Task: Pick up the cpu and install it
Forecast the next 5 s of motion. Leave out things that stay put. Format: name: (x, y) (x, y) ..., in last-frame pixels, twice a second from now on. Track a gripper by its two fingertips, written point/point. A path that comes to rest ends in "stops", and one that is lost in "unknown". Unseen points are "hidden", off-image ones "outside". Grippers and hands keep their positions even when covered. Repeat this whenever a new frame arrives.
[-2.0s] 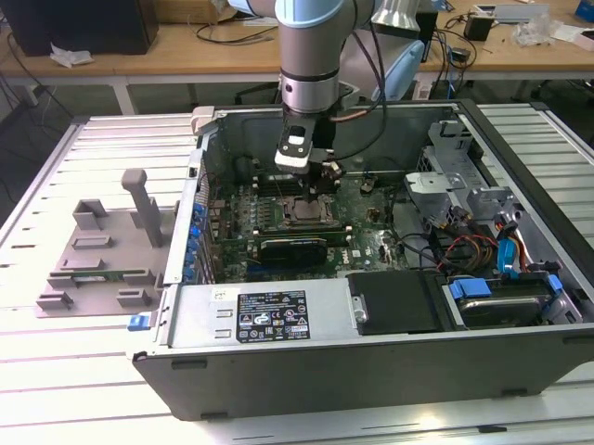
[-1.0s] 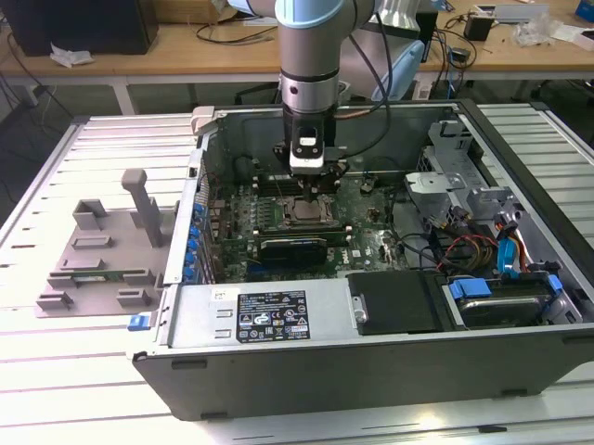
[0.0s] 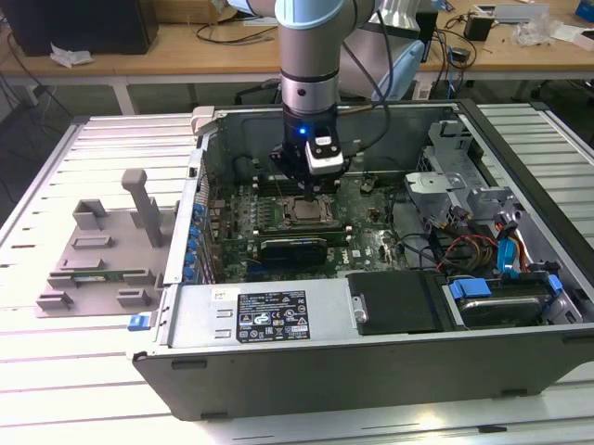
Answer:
gripper: (310, 199)/(310, 199) (310, 199)/(310, 199) (310, 199)/(309, 199) (309, 203)/(309, 203) (305, 205)/(304, 205) (295, 206)/(294, 206) (289, 209)/(289, 209) stops

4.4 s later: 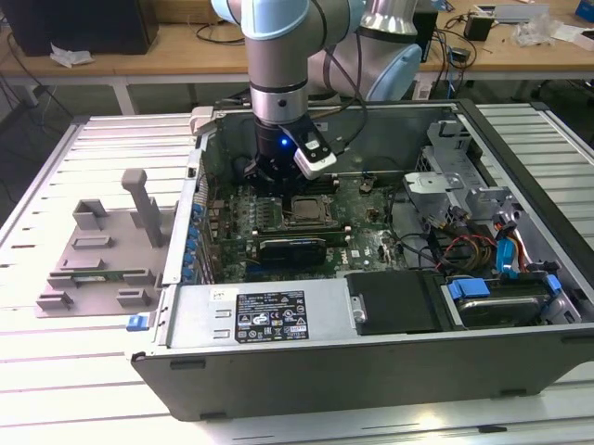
gripper: (286, 211)/(286, 211) (285, 209)/(285, 210) (286, 208)/(285, 208) (286, 206)/(285, 206) (295, 206)/(295, 206) (305, 206)/(305, 206) (306, 202)/(305, 202) (306, 192)/(306, 193) stops

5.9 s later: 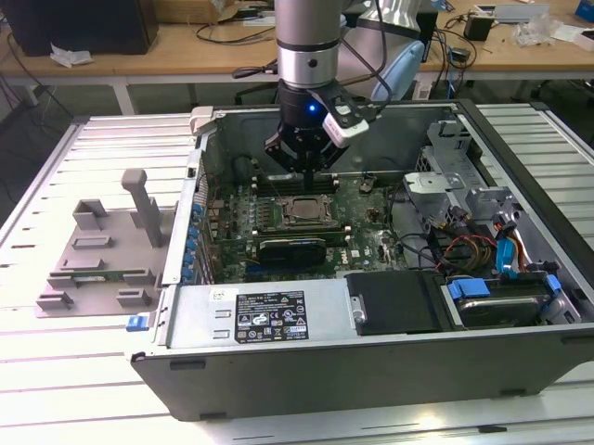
gripper: (308, 189)/(307, 189) (303, 189)/(303, 189) (295, 189)/(295, 189) (289, 189)/(289, 189) (283, 189)/(283, 189) (283, 187)/(283, 187) (283, 182)/(283, 183) (283, 180)/(283, 180) (277, 180)/(277, 180) (271, 180)/(270, 180) (265, 175)/(264, 175)

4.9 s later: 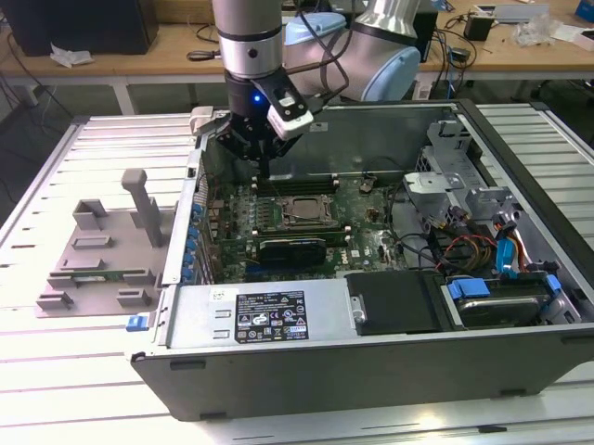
metal CPU socket locking lever: (275, 186) (275, 186) (275, 186) (275, 186) (275, 186) (283, 186) (296, 187) stops
gripper: (266, 176)/(266, 176) (262, 170)/(261, 170) (256, 170)/(256, 170) (256, 170)/(255, 170) (257, 174)/(256, 174) (265, 175)/(265, 175) (285, 176)/(285, 176) (290, 176)/(290, 176) (292, 178)/(291, 178) (296, 180)/(295, 180) (299, 184)/(298, 184)

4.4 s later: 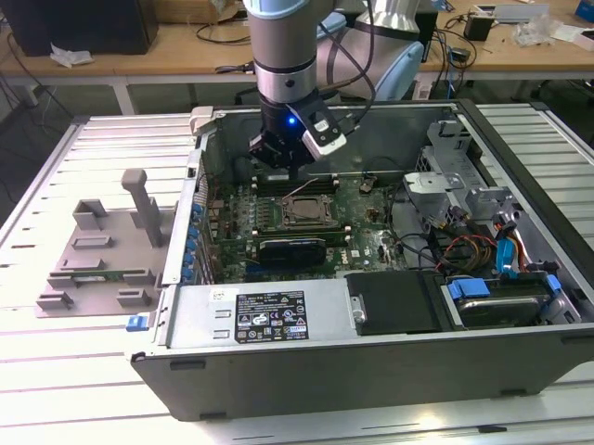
gripper: (295, 180)/(294, 180) (298, 182)/(298, 182) (301, 185)/(301, 185) (302, 183)/(301, 183) (304, 185)/(304, 185) (306, 185)/(306, 185) (308, 186)/(308, 186) (309, 188)/(308, 188) stops

